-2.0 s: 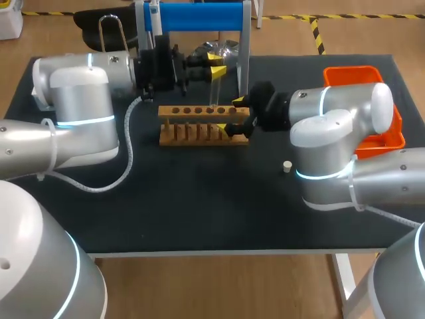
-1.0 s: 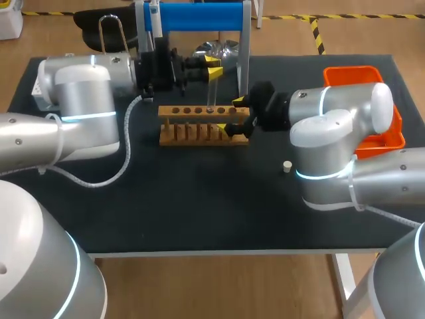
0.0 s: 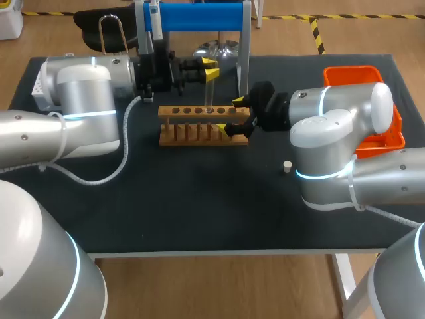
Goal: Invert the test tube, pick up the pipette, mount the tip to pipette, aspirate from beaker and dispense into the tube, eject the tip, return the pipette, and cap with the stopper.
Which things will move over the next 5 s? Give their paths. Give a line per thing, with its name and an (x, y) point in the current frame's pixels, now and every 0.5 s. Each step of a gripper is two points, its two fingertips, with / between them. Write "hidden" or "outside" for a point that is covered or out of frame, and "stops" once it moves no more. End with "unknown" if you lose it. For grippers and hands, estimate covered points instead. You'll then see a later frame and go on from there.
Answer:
clear glass test tube: (211, 81) (211, 82) (211, 83) (211, 85) (209, 88) (208, 89) (208, 90) (209, 91) (209, 93) stops
robot's left gripper: (218, 65)/(219, 70) (219, 65)/(221, 70) (219, 68)/(220, 73) (218, 70)/(219, 75) (216, 73)/(217, 78) (213, 74)/(215, 79) (214, 76)/(216, 81) (215, 77)/(216, 82) (215, 80)/(216, 85) stops

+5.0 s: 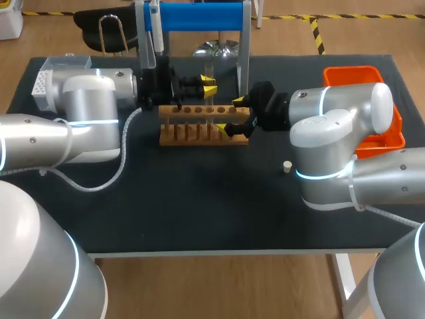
clear glass test tube: (209, 96) (210, 97) (211, 98) (211, 100) (211, 101) (211, 102) stops
robot's left gripper: (216, 82)/(217, 87) (216, 83)/(217, 88) (217, 84)/(219, 89) (218, 86)/(219, 91) (218, 87)/(219, 92) (218, 88)/(219, 93) (217, 86)/(219, 96) (215, 79)/(220, 101) (195, 71)/(202, 92) (174, 69)/(183, 91) (174, 69)/(184, 90)

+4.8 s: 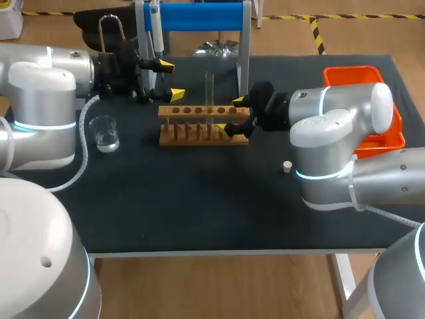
robot's left gripper: (175, 69)/(184, 91) (138, 71)/(153, 90) (47, 84)/(71, 96) (34, 83)/(62, 92) (43, 77)/(69, 84) (50, 74)/(76, 80) (49, 70)/(75, 75) (55, 70)/(76, 74) (62, 71)/(71, 72) stops

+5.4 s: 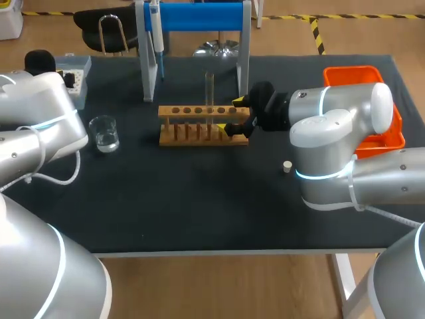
robot's left gripper: (63, 73)/(73, 75) (64, 73)/(73, 75) (65, 74)/(71, 74) (64, 73)/(72, 75) (63, 71)/(71, 73) (65, 72)/(71, 73) (65, 73)/(71, 74) (67, 74)/(69, 74) (66, 72)/(68, 73) (63, 67)/(65, 67) (61, 60)/(63, 61)

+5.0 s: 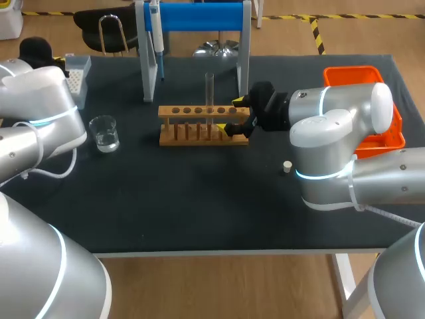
blue pipette tip: hidden hidden hidden (98, 74) (102, 85) (109, 93) (144, 107) (180, 119) (204, 126) (206, 127) (209, 127)
robot's left gripper: (61, 60)/(63, 61) (59, 52)/(61, 53) (68, 49)/(70, 50) (99, 65)/(100, 66) (108, 79)/(110, 80) (104, 79)/(106, 80) (148, 96)/(149, 97) (193, 110)/(194, 112) (212, 114)/(213, 116) stops

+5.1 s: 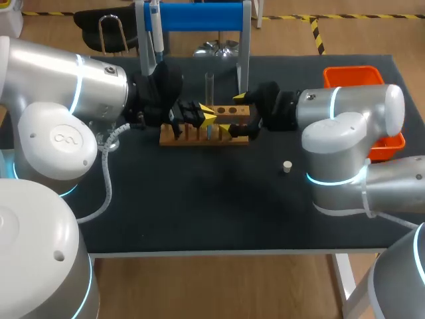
blue pipette tip: (209, 127) (209, 127) (209, 127) (209, 127) (209, 127) (209, 127) (209, 127) (209, 127) (210, 126) (220, 128) (255, 131)
robot's left gripper: (214, 115)/(215, 117) (214, 115)/(215, 117) (214, 116)/(215, 118) (214, 116)/(215, 118) (214, 116)/(215, 118) (214, 116)/(215, 118) (214, 116)/(215, 118) (214, 116)/(215, 118) (214, 116)/(215, 118) (211, 108)/(218, 125) (208, 103)/(221, 131)
robot's right gripper: (220, 127)/(231, 102) (227, 130)/(230, 102) (243, 134)/(240, 108) (237, 139)/(232, 111) (223, 138)/(217, 112) (208, 137)/(204, 115) (201, 135)/(198, 120) (200, 132)/(198, 124) (200, 130)/(199, 128) (207, 132)/(207, 130) (243, 136)/(242, 134)

